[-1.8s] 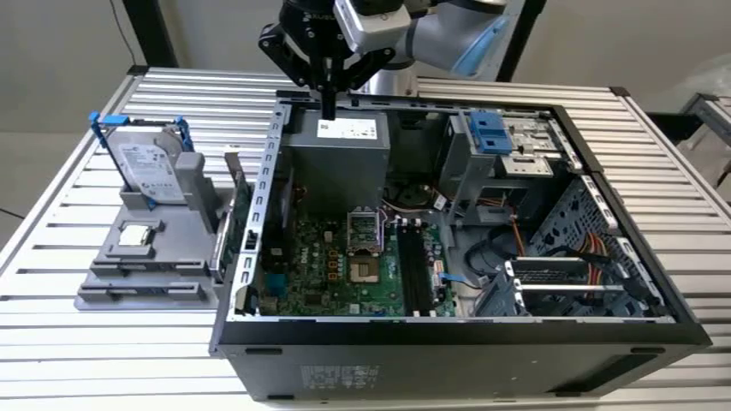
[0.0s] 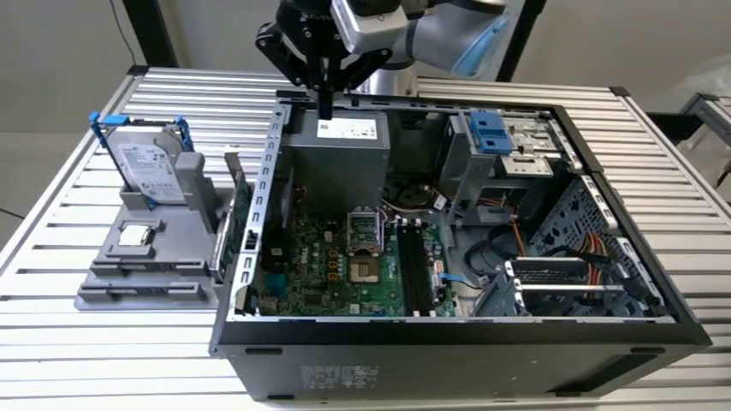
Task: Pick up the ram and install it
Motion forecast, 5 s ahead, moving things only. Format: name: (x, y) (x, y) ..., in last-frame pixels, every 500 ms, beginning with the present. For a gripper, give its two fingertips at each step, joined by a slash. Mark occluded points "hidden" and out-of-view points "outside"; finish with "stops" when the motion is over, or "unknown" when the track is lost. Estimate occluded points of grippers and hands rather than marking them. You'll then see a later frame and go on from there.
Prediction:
gripper: (327, 114)/(327, 114) (321, 114)/(321, 114) (314, 114)/(314, 114) (308, 114)/(308, 114) (301, 114)/(301, 114) (294, 113)/(294, 113) (287, 113)/(287, 113) (281, 113)/(281, 113) (274, 113)/(274, 113) (267, 113)/(267, 113) (260, 113)/(260, 113)

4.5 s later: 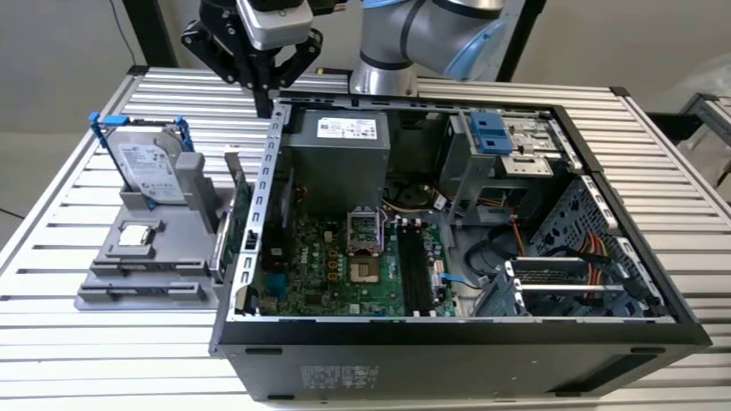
gripper: (267, 113)/(267, 113) (260, 113)/(260, 113) (253, 112)/(253, 112) (247, 112)/(247, 112) (240, 112)/(240, 112) (232, 112)/(232, 112) (226, 111)/(226, 111) (221, 111)/(221, 111) (217, 111)/(217, 111) (213, 111)/(213, 111) (209, 111)/(209, 111)

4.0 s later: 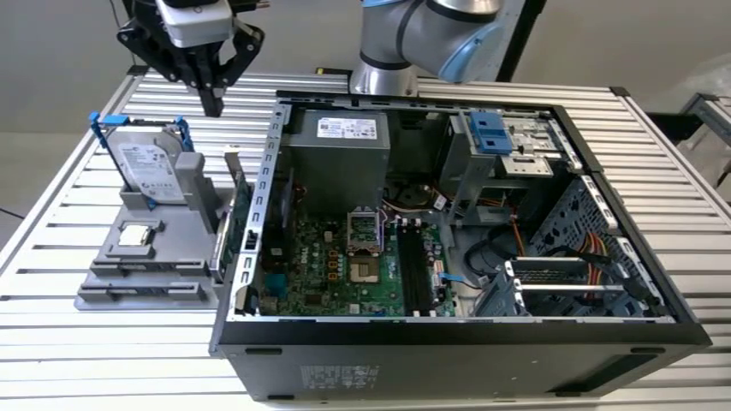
gripper: (217, 111)/(217, 111) (213, 111)/(213, 111) (209, 111)/(209, 111) (205, 111)/(205, 111) (201, 111)/(201, 111) stops

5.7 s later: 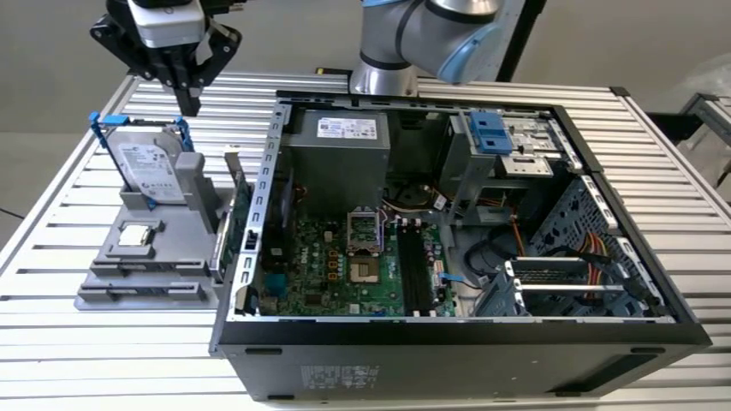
gripper: (194, 111)/(194, 111) (185, 110)/(185, 110) (177, 110)/(177, 110) (170, 110)/(170, 110) (166, 110)/(166, 110) (163, 110)/(163, 110) (163, 110)/(163, 110) (162, 110)/(162, 110) (158, 110)/(158, 110) (153, 110)/(153, 110) (147, 111)/(147, 111)

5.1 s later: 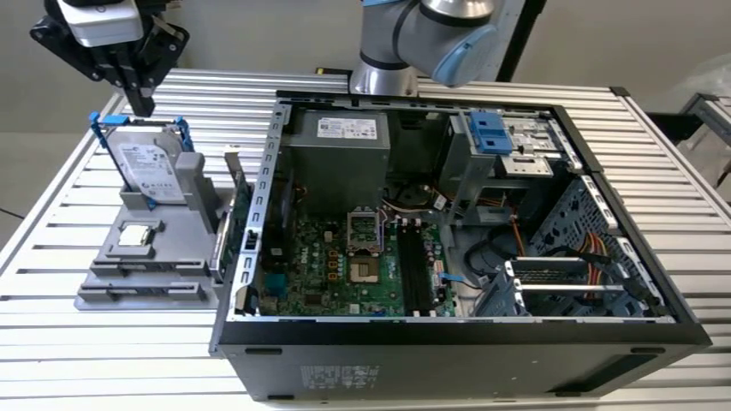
gripper: (146, 111)/(146, 111) (142, 111)/(142, 111) (139, 111)/(139, 111) (138, 113)/(138, 113) (136, 115)/(136, 115) (132, 117)/(132, 117) (128, 119)/(128, 119) (126, 123)/(126, 123) (124, 127)/(124, 127) (121, 132)/(121, 132) (118, 136)/(118, 136)

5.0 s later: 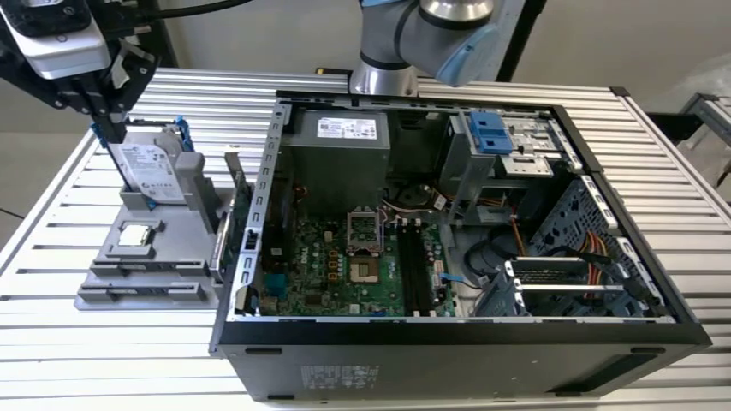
gripper: (118, 136)/(118, 136) (114, 142)/(114, 142) (111, 147)/(111, 147) (108, 152)/(108, 152) stops

